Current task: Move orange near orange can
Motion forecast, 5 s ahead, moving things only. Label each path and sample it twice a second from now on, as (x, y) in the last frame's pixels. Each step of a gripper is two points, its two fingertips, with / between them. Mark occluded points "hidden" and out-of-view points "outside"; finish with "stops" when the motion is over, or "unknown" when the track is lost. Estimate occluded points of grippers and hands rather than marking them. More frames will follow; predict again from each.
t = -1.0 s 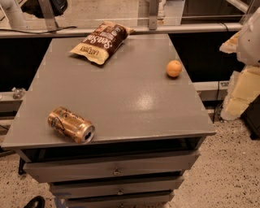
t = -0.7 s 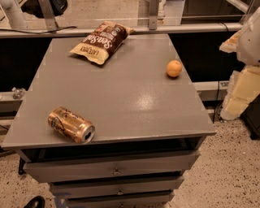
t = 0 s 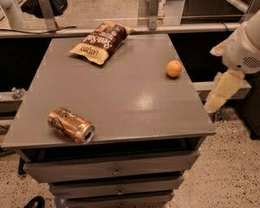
orange fruit: (174, 69) (174, 69) (174, 69) (174, 69) (174, 69) (174, 68) (174, 67) (171, 65) (166, 61) (156, 63) (147, 65)
robot gripper with yellow fingers: (208, 110)/(211, 52) (194, 96)/(205, 50) (184, 87)/(199, 50) (175, 82)/(191, 52) (168, 82)/(183, 57) (164, 80)/(176, 61) (165, 72)/(171, 63) (162, 70)/(168, 61) (157, 68)/(162, 57) (147, 70)/(152, 59) (137, 73)/(142, 61)

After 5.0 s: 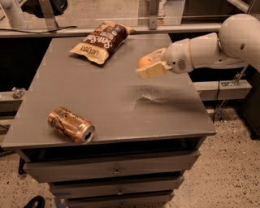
orange fruit: (147, 65) (130, 77) (113, 89) (111, 101) (110, 110) (110, 116) (107, 118) (106, 119) (108, 121) stops
robot gripper with yellow fingers: (137, 73)/(142, 61) (121, 86)/(125, 72) (105, 99)/(107, 83) (103, 113)/(103, 96) (103, 122)/(102, 105) (104, 129)/(101, 110) (101, 130)/(99, 112) (103, 135)/(97, 109) (114, 149)/(100, 97) (116, 147)/(102, 95) (128, 134)/(118, 84)

